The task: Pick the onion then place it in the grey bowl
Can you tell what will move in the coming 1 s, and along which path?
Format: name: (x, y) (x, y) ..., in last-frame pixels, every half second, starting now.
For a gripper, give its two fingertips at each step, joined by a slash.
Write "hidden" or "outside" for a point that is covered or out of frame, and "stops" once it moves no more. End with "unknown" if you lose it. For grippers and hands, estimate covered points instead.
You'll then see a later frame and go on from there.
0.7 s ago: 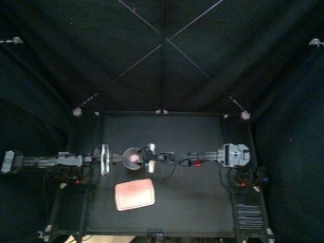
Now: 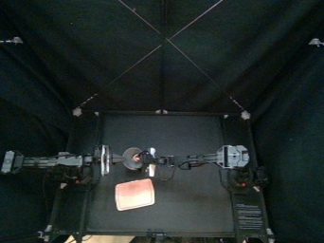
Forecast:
right gripper: (136, 154)/(136, 164) (149, 157)/(149, 170) (163, 162)/(163, 175)

